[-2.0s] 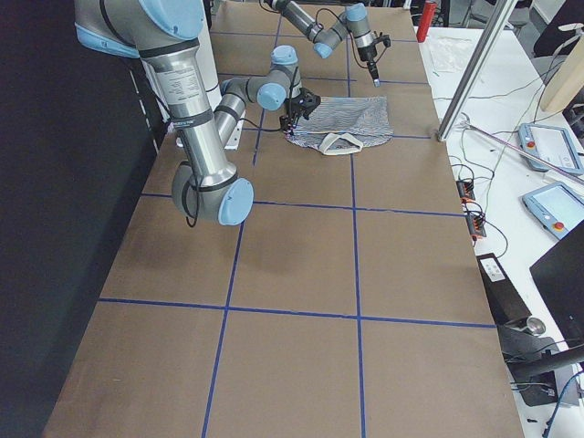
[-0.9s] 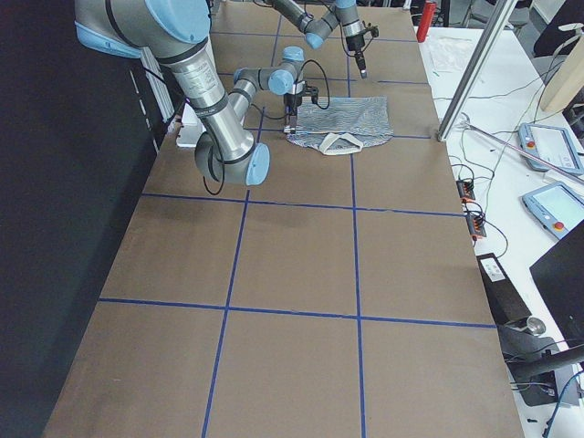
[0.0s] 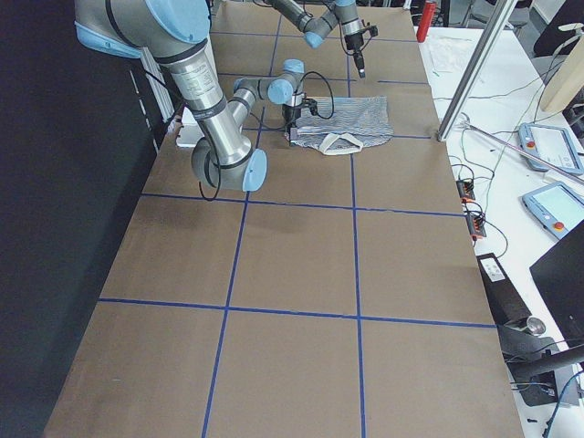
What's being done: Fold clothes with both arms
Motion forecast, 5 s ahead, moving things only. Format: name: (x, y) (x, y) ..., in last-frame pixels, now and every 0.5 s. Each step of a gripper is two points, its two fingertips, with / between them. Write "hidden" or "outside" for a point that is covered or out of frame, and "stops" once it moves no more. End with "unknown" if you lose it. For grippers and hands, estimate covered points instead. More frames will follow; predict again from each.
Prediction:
robot's right gripper: (289, 135)/(292, 146) (285, 147)/(290, 157) (301, 130)/(306, 141) (311, 125)/(315, 136) (316, 132)/(321, 143) (326, 149)/(331, 159) (337, 138)/(343, 149) (347, 126)/(351, 137) (346, 128)/(349, 140) (350, 136)/(355, 147) (362, 149)/(368, 160)

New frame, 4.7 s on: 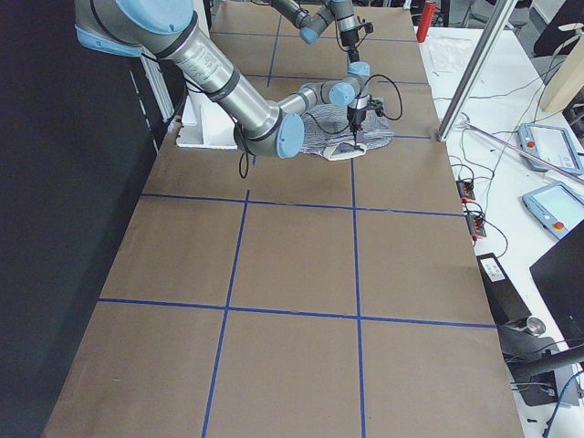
robot's left gripper: (357, 75)/(358, 76) (355, 74)/(356, 76) (355, 74)/(356, 76) (355, 75)/(356, 76) (355, 74)/(356, 76) (355, 74)/(356, 76) (355, 74)/(356, 75) (355, 74)/(356, 75) (330, 77)/(333, 78) (293, 93)/(296, 94) (279, 101)/(282, 103)
robot's right gripper: (355, 141)/(360, 152) (363, 143)/(369, 154) (344, 127)/(343, 141) (313, 132)/(305, 144) (303, 137)/(294, 148) (300, 141)/(292, 150) (296, 147)/(294, 149) (294, 145)/(294, 145) (286, 141)/(285, 141) (282, 139)/(281, 140) (281, 139)/(280, 139)

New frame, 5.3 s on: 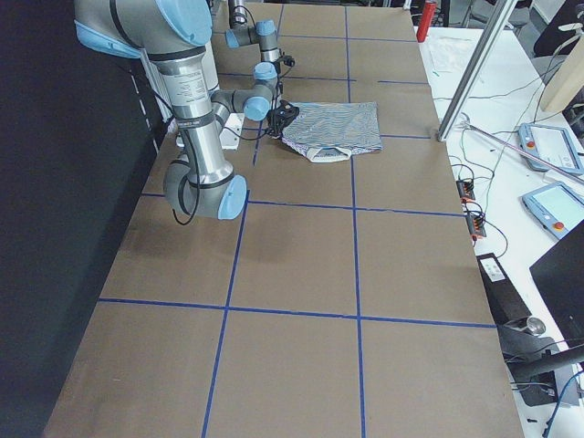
robot's left gripper: (276, 102)/(280, 104) (277, 104)/(277, 104) (276, 97)/(276, 97) (288, 79)/(288, 80) (310, 79)/(311, 79) (324, 82)/(324, 82) (356, 90)/(356, 90) (373, 83)/(376, 85) (363, 81)/(365, 83) (351, 109)/(351, 109) (349, 123)/(349, 123)
robot's right gripper: (281, 139)/(280, 140) (280, 139)/(280, 140) (277, 136)/(276, 136) (290, 124)/(289, 125) (323, 121)/(323, 121) (342, 125)/(341, 126) (364, 131)/(362, 132) (388, 124)/(376, 137) (384, 122)/(371, 137) (381, 125)/(368, 140) (381, 125)/(368, 141)

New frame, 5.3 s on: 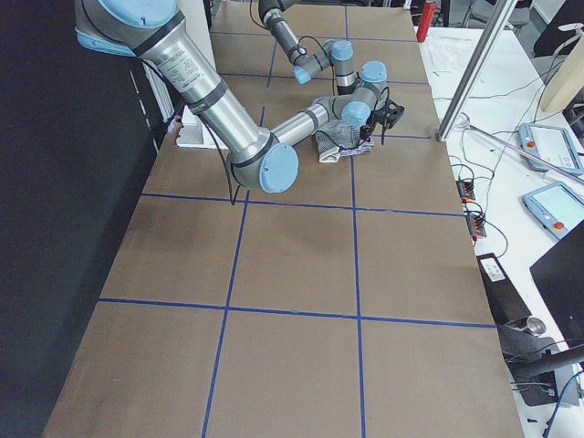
robot's left gripper: (352, 124)/(352, 124) (370, 113)/(370, 113) (381, 99)/(381, 99) (377, 95)/(377, 95) (377, 95)/(377, 95) (374, 93)/(374, 93) (360, 99)/(360, 99) (344, 113)/(344, 113) (349, 112)/(349, 112) (370, 107)/(370, 107) (388, 88)/(388, 88)
robot's right gripper: (381, 125)/(368, 141) (379, 124)/(366, 140) (368, 124)/(356, 139) (350, 134)/(344, 142) (353, 141)/(353, 141) (374, 140)/(374, 140) (394, 137)/(394, 137) (401, 138)/(401, 138) (398, 141)/(398, 141) (393, 145)/(393, 145) (389, 150)/(389, 150)

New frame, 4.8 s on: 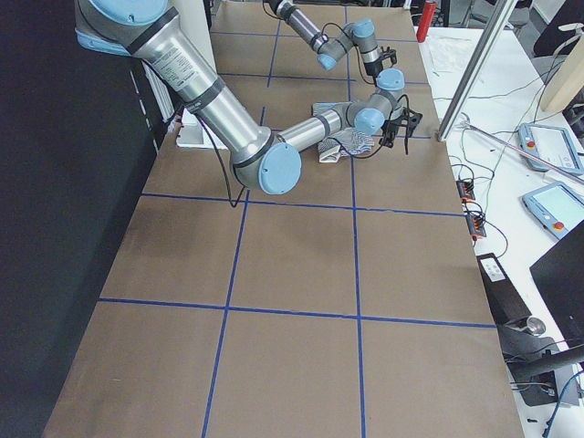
robot's left gripper: (384, 97)/(384, 97) (380, 63)/(380, 63) (365, 26)/(365, 26) outside outside outside outside outside outside stops
robot's right gripper: (389, 147)/(389, 147) (393, 170)/(393, 170) (393, 227)/(393, 227) (349, 285)/(349, 289) (320, 265)/(320, 290) (313, 261)/(314, 292) (313, 262)/(314, 292) (312, 266)/(313, 297) (313, 265)/(313, 295) (313, 258)/(313, 289) (315, 256)/(316, 287)

